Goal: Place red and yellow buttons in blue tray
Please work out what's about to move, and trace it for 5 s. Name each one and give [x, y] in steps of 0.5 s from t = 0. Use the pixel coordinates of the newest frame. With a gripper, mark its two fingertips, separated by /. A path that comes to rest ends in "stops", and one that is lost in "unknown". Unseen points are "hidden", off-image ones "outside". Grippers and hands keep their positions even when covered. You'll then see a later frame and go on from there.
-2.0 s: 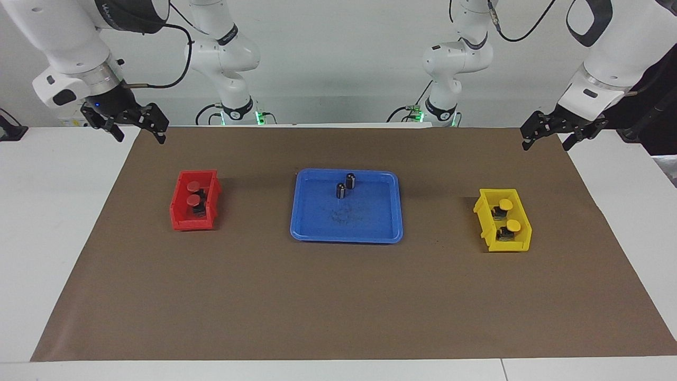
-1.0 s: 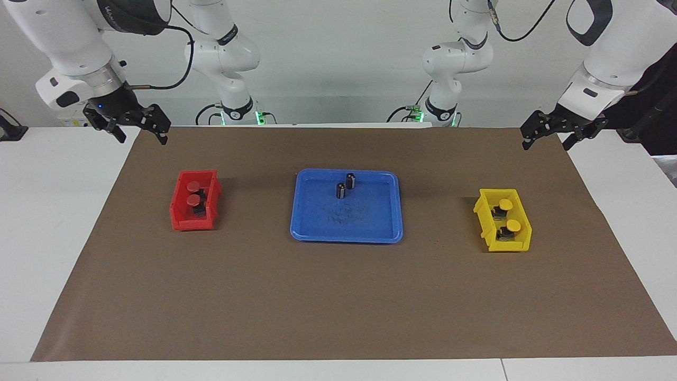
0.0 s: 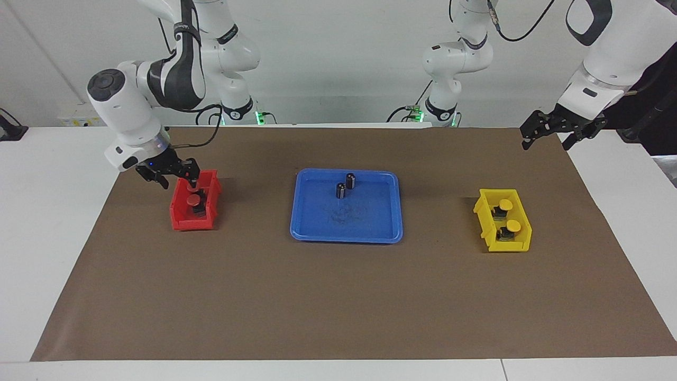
red push button: [196, 204] [196, 204] [195, 205] [189, 204] [209, 201] [265, 204] [325, 210] [336, 215] stops
robot's left gripper: [528, 147]/[566, 147] [528, 147]/[566, 147] [526, 147]/[564, 148] [527, 147]/[565, 147] [527, 147]/[565, 147] [527, 147]/[565, 147] [525, 141]/[562, 140] [526, 176]/[557, 173] [509, 202]/[532, 200] [498, 203]/[519, 201] [496, 205]/[516, 203]
robot's right gripper: [167, 187]/[193, 186] [176, 202]/[198, 202] [178, 204]/[198, 204] [182, 202]/[195, 201] [185, 198]/[199, 197] [259, 199]/[274, 200] [319, 206]/[332, 208] [329, 211]/[341, 213] [320, 213]/[344, 215] [182, 186]/[208, 183] [181, 187]/[201, 184]

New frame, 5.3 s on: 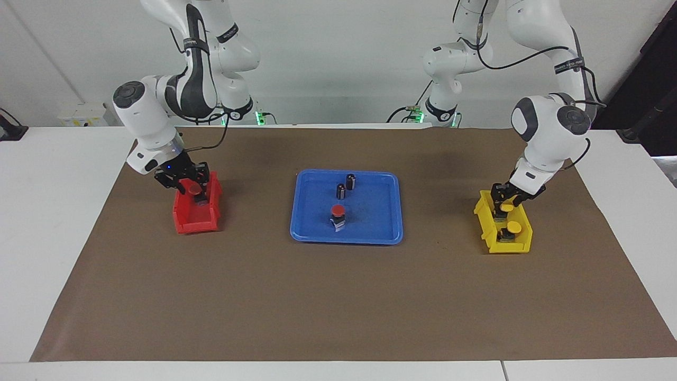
red push button: [198, 194] [198, 194] [198, 193] [217, 190] [249, 192] [278, 201] [298, 209] [307, 213] stops
yellow push button: [502, 208] [505, 203] [440, 191] [387, 201] [366, 210] stops
yellow push button: [510, 230] [510, 230] [510, 230] [510, 230] [510, 230] [510, 230] [510, 230] [510, 230] [510, 230] [511, 231] [510, 212]
robot's left gripper: [497, 206]/[515, 204] [502, 203]/[515, 202] [430, 186]/[443, 184] [360, 196]/[372, 194] [362, 208]/[374, 206] [362, 204]/[388, 196] [463, 198]/[493, 191] [508, 217]/[533, 214] [500, 227]/[522, 225] [505, 229]/[517, 228] [505, 205]/[519, 203]
robot's right gripper: [184, 193]/[204, 190] [189, 195]/[206, 192] [193, 193]/[205, 191] [200, 187]/[214, 185] [246, 191]/[260, 191] [281, 203]/[294, 203] [298, 208]/[311, 208] [301, 215]/[313, 216] [302, 215]/[318, 215] [238, 204]/[268, 211] [149, 165]/[183, 169]

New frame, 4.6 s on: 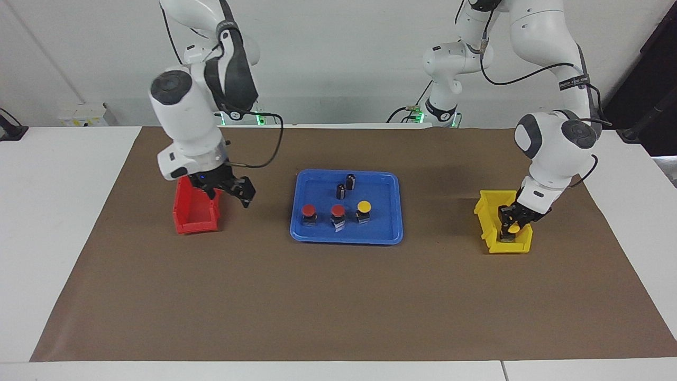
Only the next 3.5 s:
yellow push button: [511, 232] [505, 208] [388, 203] [386, 212] stops
robot's left gripper: [506, 229]/[519, 227] [488, 200]/[502, 199] [380, 202]/[393, 201] [379, 209]/[391, 207] [380, 213]/[396, 211] [385, 197]/[412, 194] [452, 178]/[485, 179] [507, 171]/[540, 174]
robot's right gripper: [214, 198]/[246, 205] [139, 155]/[174, 159] [113, 143]/[150, 146] stops

